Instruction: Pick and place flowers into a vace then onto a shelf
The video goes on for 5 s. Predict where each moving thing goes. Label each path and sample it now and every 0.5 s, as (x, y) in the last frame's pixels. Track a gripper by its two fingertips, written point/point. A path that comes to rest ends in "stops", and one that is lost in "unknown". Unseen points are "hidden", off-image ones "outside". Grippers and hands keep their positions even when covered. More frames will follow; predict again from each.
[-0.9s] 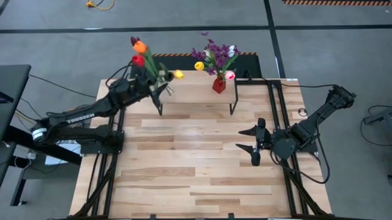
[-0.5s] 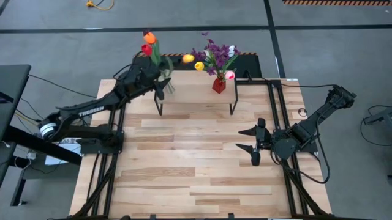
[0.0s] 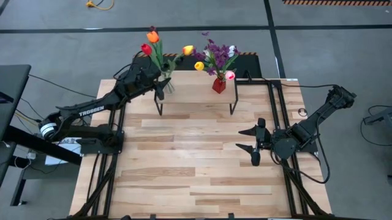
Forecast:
robot's left gripper: (166, 72)/(170, 77) (165, 73)/(170, 80) (163, 73)/(168, 81) (156, 73)/(162, 80) (149, 84)/(154, 91) (157, 108)/(158, 116) (155, 117)/(155, 126) (159, 128)/(158, 138) (160, 133)/(160, 142) (158, 139)/(157, 148) (157, 136)/(155, 146)
robot's right gripper: (236, 144)/(239, 133) (236, 144)/(239, 133) (236, 144)/(238, 133) (236, 145)/(238, 134) (237, 145)/(239, 134) (236, 134)/(239, 123) (251, 131)/(251, 121) (247, 134)/(248, 124) stops

